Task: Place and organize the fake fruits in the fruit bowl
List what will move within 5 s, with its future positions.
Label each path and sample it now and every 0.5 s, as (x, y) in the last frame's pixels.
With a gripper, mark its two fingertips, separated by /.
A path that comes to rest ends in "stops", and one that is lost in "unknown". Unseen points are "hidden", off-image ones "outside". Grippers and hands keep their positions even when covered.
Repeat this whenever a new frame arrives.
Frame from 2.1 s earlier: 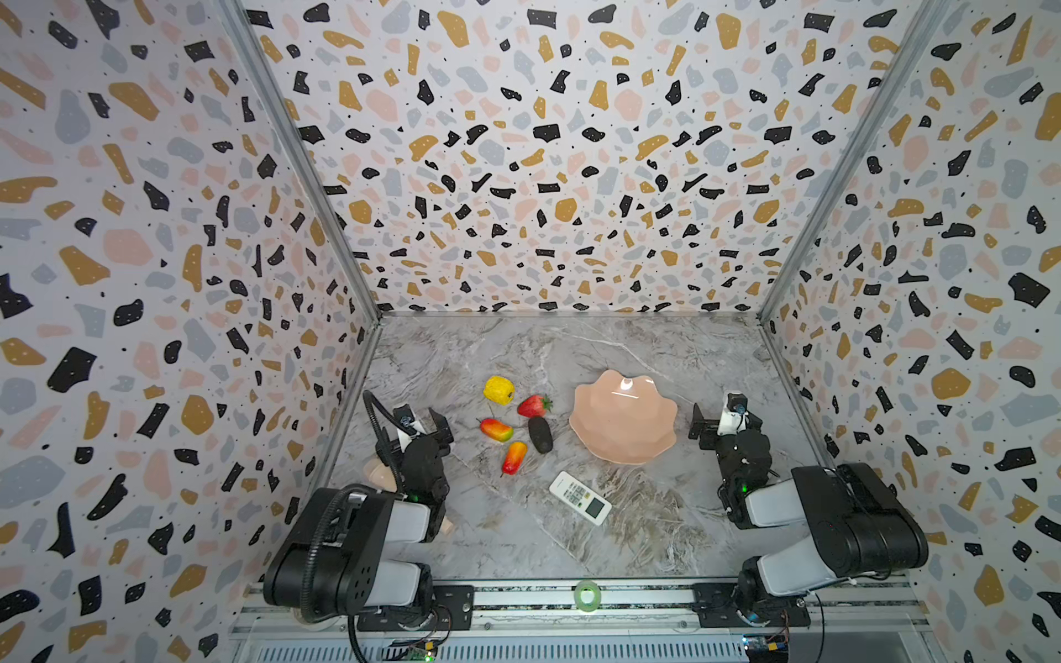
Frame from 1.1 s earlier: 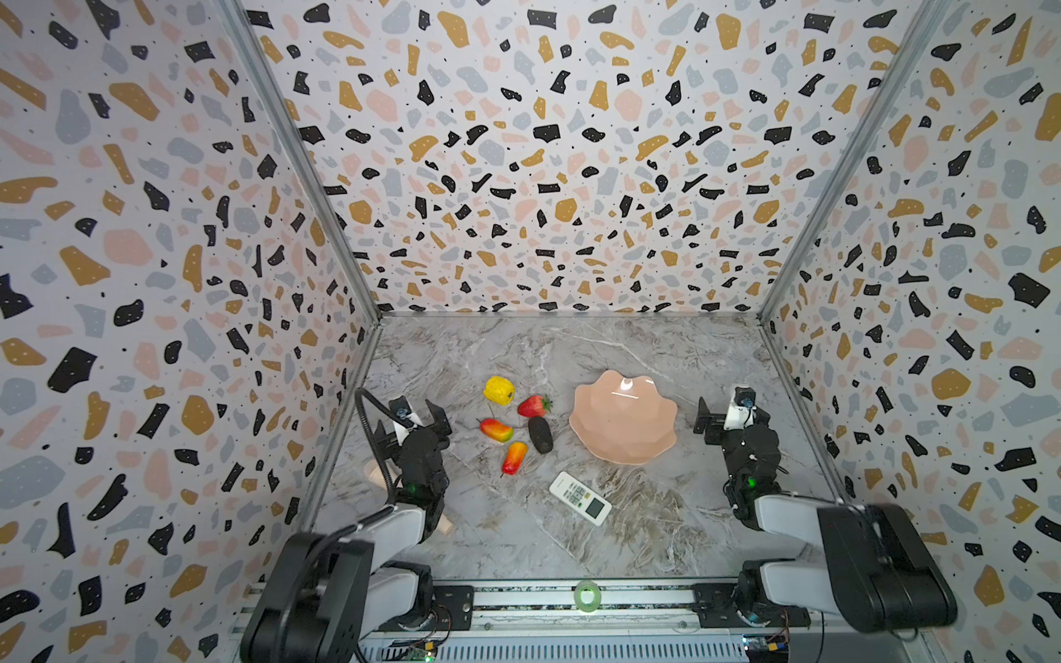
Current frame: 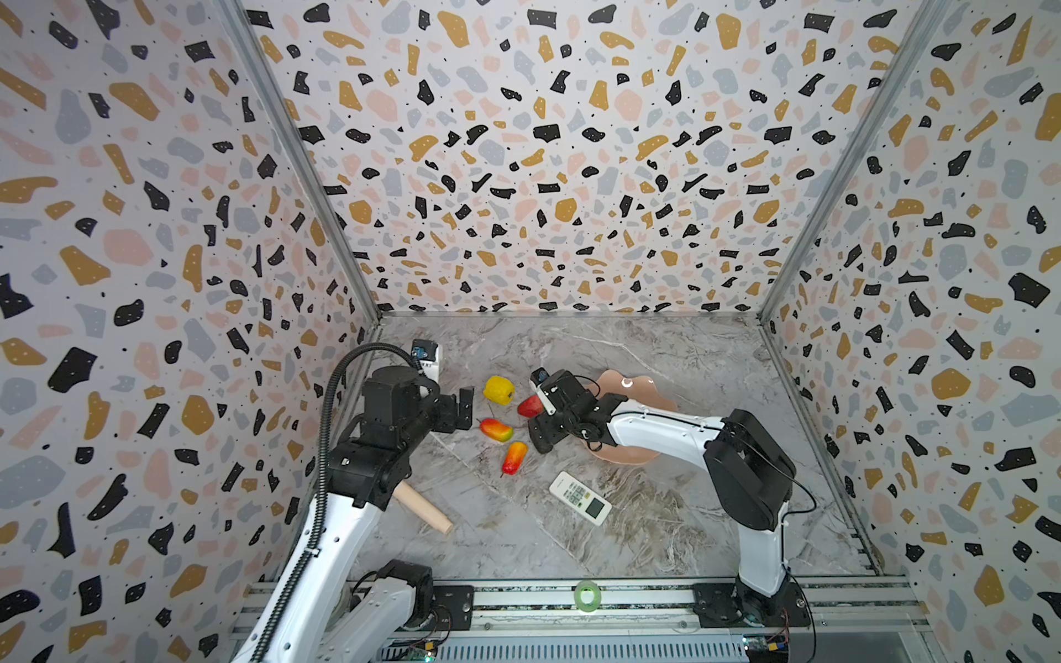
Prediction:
dark avocado: (540, 434) (540, 434) (536, 423) (553, 410) (615, 403) (623, 424) stops
yellow lemon: (497, 390) (497, 390) (497, 390) (497, 390) (497, 390) (497, 390) (497, 390) (497, 390) (497, 389) (499, 377) (545, 383)
robot's right gripper: (533, 427)/(561, 409) (531, 434)/(553, 419) (528, 435)/(541, 426) (553, 379)/(568, 370) (609, 400)/(625, 394) (616, 424)/(634, 417) (571, 376)/(606, 350) (495, 390)/(518, 365) (485, 394)/(509, 373) (485, 394)/(496, 385) (556, 335)/(573, 323)

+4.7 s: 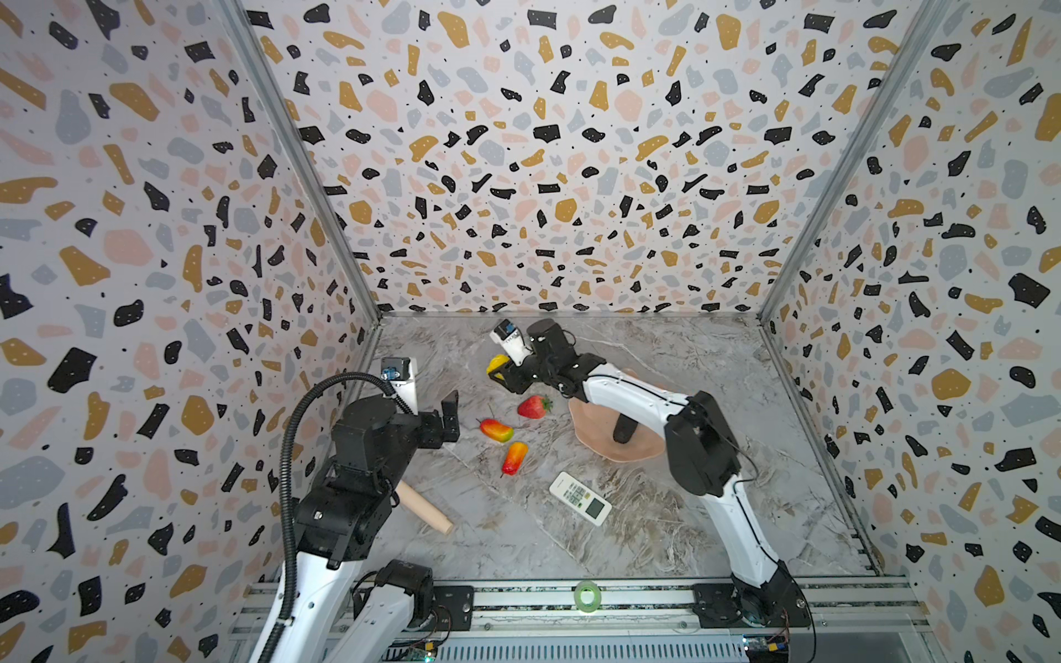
yellow lemon: (501, 368) (584, 396) (597, 410) (603, 417) hidden hidden (605, 418) stops
red-orange mango: (496, 429) (496, 429) (496, 429) (496, 429) (496, 429) (496, 429) (503, 422) (541, 385) (594, 362) (636, 393) (638, 390)
robot's right gripper: (491, 373)/(503, 362) (585, 385)/(601, 374) (589, 416)/(605, 407) (583, 414)/(613, 394) (508, 423)/(529, 385) (483, 440)/(499, 412) (485, 437)/(494, 422) (488, 398)/(496, 386) (584, 367)/(597, 358) (636, 397)/(649, 392) (631, 395)/(644, 390)

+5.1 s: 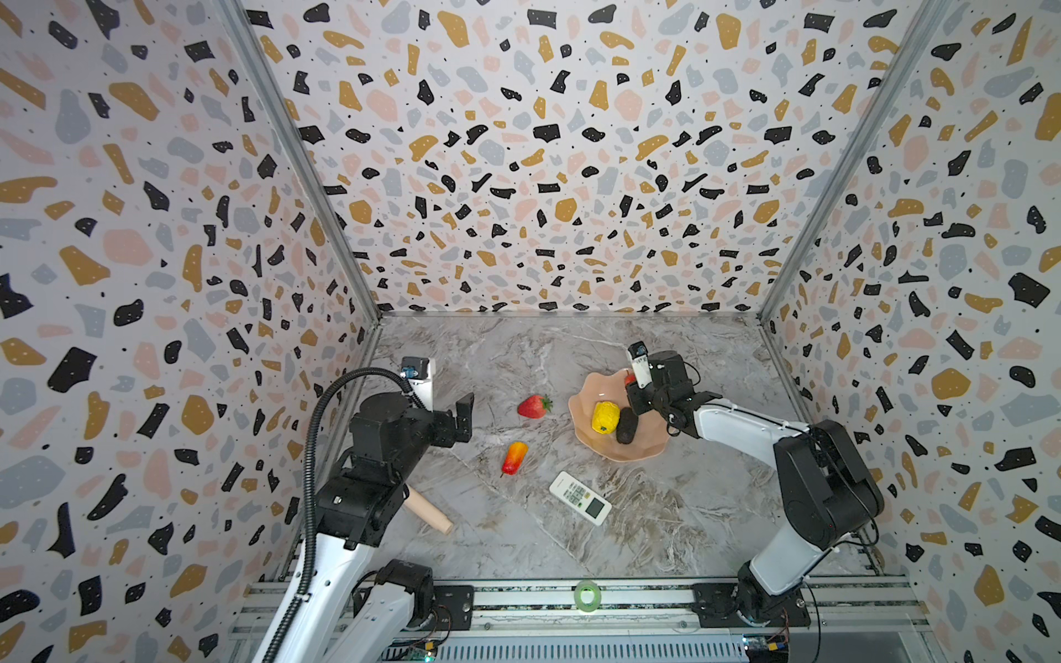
red-orange mango: (637, 388) (627, 386) (617, 401) hidden hidden (617, 401) (617, 401) (617, 401) hidden (617, 401) (617, 401)
red-orange mango: (514, 457) (514, 457) (514, 457) (514, 457) (513, 457) (510, 455) (509, 452) (513, 445) (578, 406) (640, 390) (645, 397)
robot's left gripper: (420, 390)/(472, 396) (421, 391)/(472, 397) (422, 391)/(473, 397) (414, 395)/(466, 400) (408, 398)/(462, 403) (405, 402)/(459, 407) (397, 406)/(452, 410) (397, 407)/(452, 412) (406, 400)/(460, 406) (416, 399)/(468, 405) (415, 399)/(467, 405)
robot's right gripper: (628, 388)/(641, 383) (617, 389)/(628, 382) (607, 375)/(636, 357) (529, 416)/(542, 376) (529, 469)/(521, 428) (510, 470)/(502, 439) (506, 468)/(501, 454) (506, 461)/(502, 447) (578, 412)/(581, 398) (637, 386)/(649, 381) (638, 390)/(649, 386)

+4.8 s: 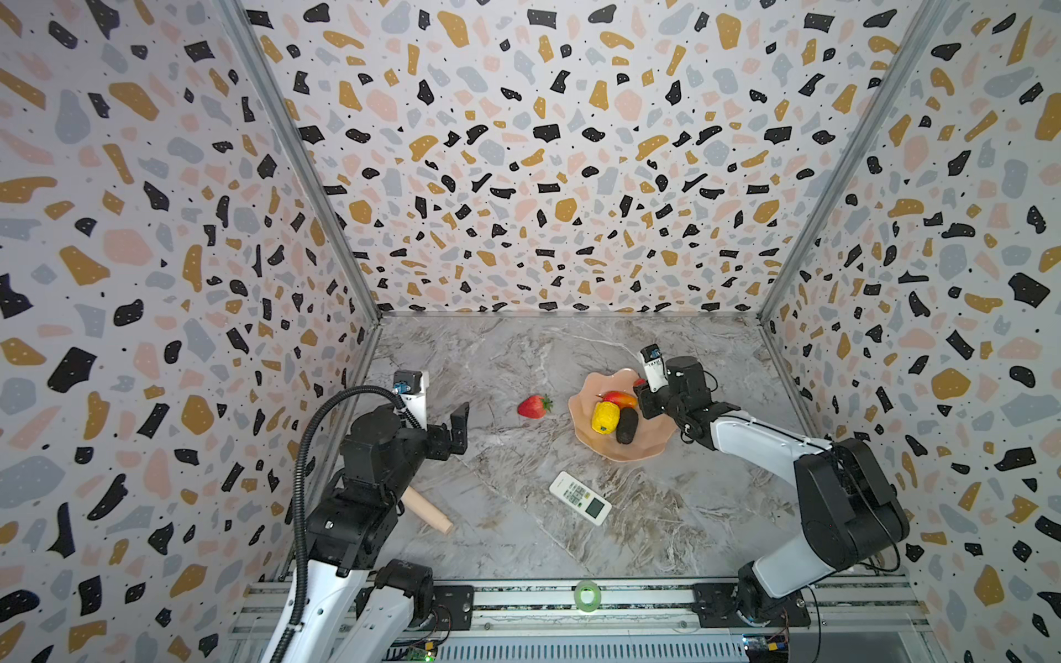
red-orange mango: (645, 394) (647, 403) (646, 409) (645, 415) (645, 416) (645, 416) (645, 416) (645, 416) (645, 416) hidden hidden
red strawberry: (534, 406) (534, 406) (534, 406) (534, 406) (534, 406) (533, 402) (534, 398) (567, 388) (617, 398) (635, 419) hidden
robot's right gripper: (636, 388)/(647, 384) (638, 398)/(650, 395) (636, 397)/(658, 390) (558, 370)/(585, 339) (532, 415)/(537, 381) (532, 406)/(536, 389) (531, 402)/(533, 394) (556, 380)/(560, 370) (633, 401)/(640, 392) (642, 441)/(649, 430) (638, 455)/(653, 431)

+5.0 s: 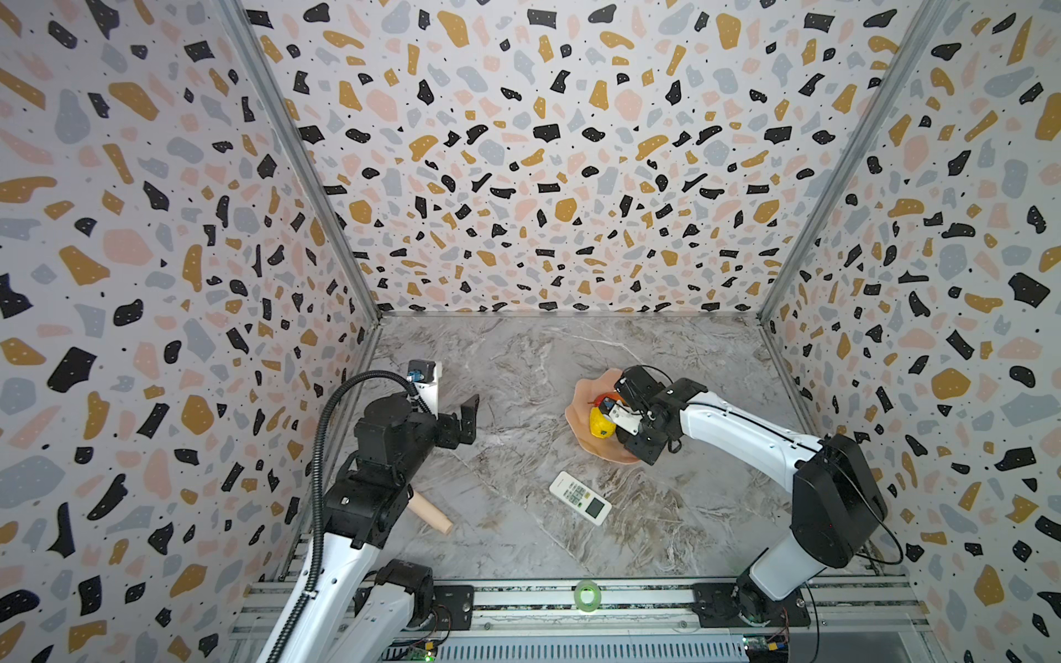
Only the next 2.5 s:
robot's left gripper: (428, 390)/(477, 398) (428, 384)/(478, 392) (395, 405)/(444, 392) (380, 444)/(426, 427) (390, 425)/(434, 410) unknown
robot's right gripper: (639, 454)/(652, 433) (641, 398)/(676, 371) (727, 407)/(773, 415) (700, 401)/(743, 406) (701, 407)/(744, 410) unknown

